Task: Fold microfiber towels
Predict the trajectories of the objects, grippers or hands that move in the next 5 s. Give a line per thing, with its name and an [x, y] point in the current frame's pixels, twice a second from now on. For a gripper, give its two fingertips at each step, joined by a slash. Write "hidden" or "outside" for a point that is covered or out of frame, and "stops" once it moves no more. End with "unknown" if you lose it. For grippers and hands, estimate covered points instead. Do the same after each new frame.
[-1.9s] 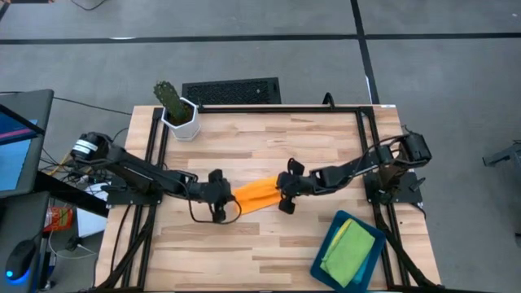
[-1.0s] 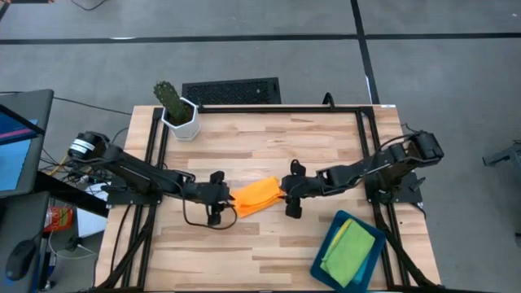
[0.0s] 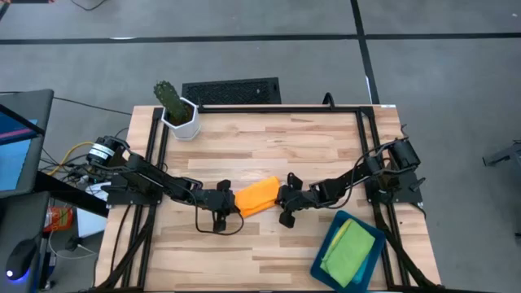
robot's left gripper: [240, 211]/[240, 212] [244, 198]/[244, 198] [248, 214]/[248, 214] [246, 193]/[246, 193] [249, 215]/[249, 215] [247, 214]/[247, 214] [246, 198]/[246, 198] [249, 205]/[249, 205] stops
robot's right gripper: [275, 203]/[275, 202] [270, 197]/[270, 196] [269, 204]/[270, 203] [269, 206]/[269, 205] [266, 204]/[266, 203] [277, 201]/[277, 200] [278, 192]/[278, 191] [281, 185]/[281, 185] [285, 176]/[286, 174] [286, 183]/[294, 177] [278, 187]/[287, 182]

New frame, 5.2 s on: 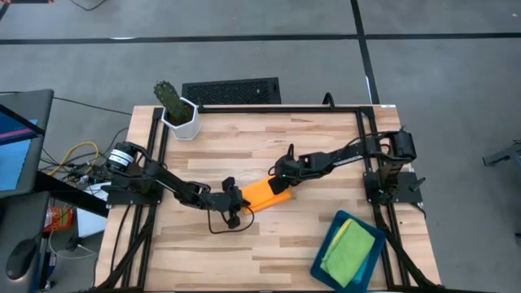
orange microfiber towel: [266, 193] [269, 193] [285, 215] [327, 269] [349, 250] [345, 250] [345, 249] [345, 251] [351, 253] stops
robot's left gripper: [250, 204]/[250, 204] [242, 184]/[242, 184] [219, 160]/[219, 160] [219, 163]/[219, 163] stops
robot's right gripper: [281, 186]/[287, 183] [284, 183]/[284, 182] [290, 207]/[290, 206] [333, 255]/[334, 254] [362, 230]/[363, 230] [356, 230]/[356, 230] [361, 226]/[369, 218] [333, 260]/[333, 259] [339, 270]/[340, 269] [348, 276]/[348, 276] [347, 278]/[347, 277]

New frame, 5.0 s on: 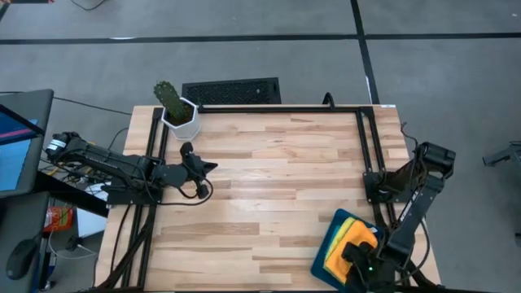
robot's left gripper: [218, 165]/[218, 165] [218, 164]/[218, 164] [218, 163]/[218, 163] [219, 164]/[219, 164] [219, 144]/[219, 144] [220, 121]/[220, 121] [226, 112]/[226, 112] [228, 126]/[228, 126] [210, 143]/[210, 143] [188, 144]/[188, 144] [211, 148]/[211, 148]
robot's right gripper: [347, 278]/[347, 277] [357, 258]/[357, 258] [354, 235]/[354, 234] [362, 231]/[362, 231] [339, 206]/[339, 205] [353, 134]/[354, 133] [340, 160]/[340, 160] [337, 152]/[337, 151] [329, 150]/[329, 149] [330, 145]/[330, 145] [330, 146]/[331, 144]

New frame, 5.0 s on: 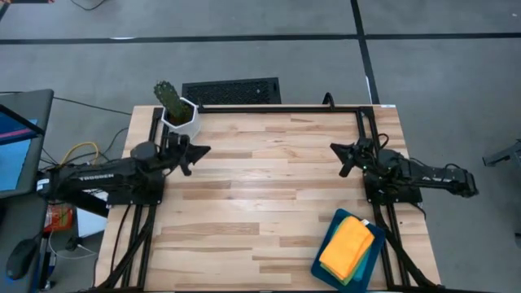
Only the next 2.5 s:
robot's left gripper: [211, 148]/[211, 148] [197, 155]/[197, 155] [204, 160]/[204, 160] stops
robot's right gripper: [330, 146]/[331, 144] [327, 150]/[328, 148] [324, 154]/[325, 152] stops

